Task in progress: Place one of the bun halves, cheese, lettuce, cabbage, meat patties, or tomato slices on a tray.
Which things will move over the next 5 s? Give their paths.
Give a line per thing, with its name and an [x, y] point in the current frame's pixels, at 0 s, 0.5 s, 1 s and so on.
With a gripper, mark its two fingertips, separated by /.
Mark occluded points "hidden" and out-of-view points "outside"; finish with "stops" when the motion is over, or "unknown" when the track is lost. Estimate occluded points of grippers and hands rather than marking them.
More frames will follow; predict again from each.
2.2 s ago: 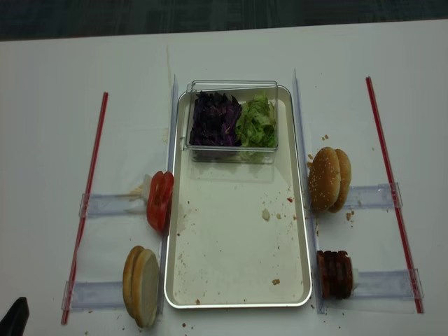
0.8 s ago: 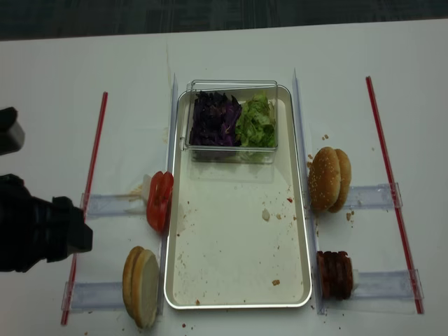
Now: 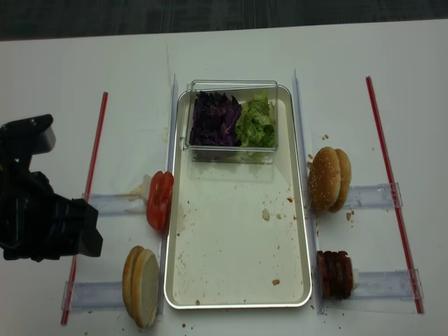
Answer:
black robot gripper: [98, 255]/[56, 258] [117, 277]/[82, 278] [136, 298]/[108, 298] [155, 320]/[134, 318] [157, 309]/[133, 305] [159, 297]/[130, 290] [162, 290]/[130, 282] [168, 290]/[133, 284] [166, 287]/[136, 282] [154, 280]/[136, 277] [151, 279]/[135, 275]

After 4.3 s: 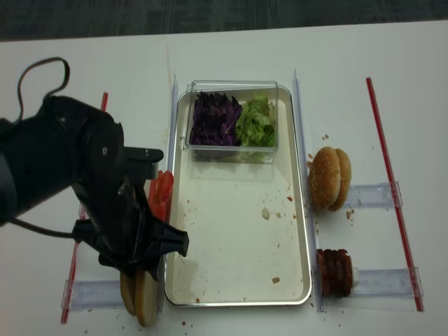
plain bottom bun half: [146, 288] [146, 284] [146, 281] [151, 275] [176, 259] [201, 243] [223, 227] [226, 223] [228, 224] stops
black robot gripper: [155, 280]/[137, 277] [152, 279]/[135, 276] [149, 279]/[134, 274] [151, 274]/[138, 270] [173, 257]/[160, 252] [195, 240]/[182, 235] [215, 223]/[201, 218] [219, 219]/[205, 214] [220, 219]/[207, 215] [223, 218]/[208, 216] [230, 210]/[205, 211]

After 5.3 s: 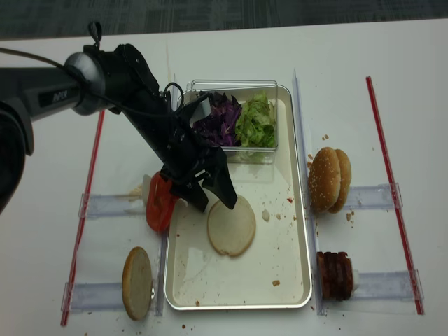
black robot gripper: [232, 209]/[204, 211] [218, 180]/[184, 175] [162, 129]/[118, 114] [125, 120]/[78, 107] [93, 118]/[43, 108] [78, 139]/[27, 131] [60, 172]/[29, 170] [52, 231]/[21, 230] [47, 277]/[9, 278] [43, 299]/[0, 307] [38, 302]/[0, 308]

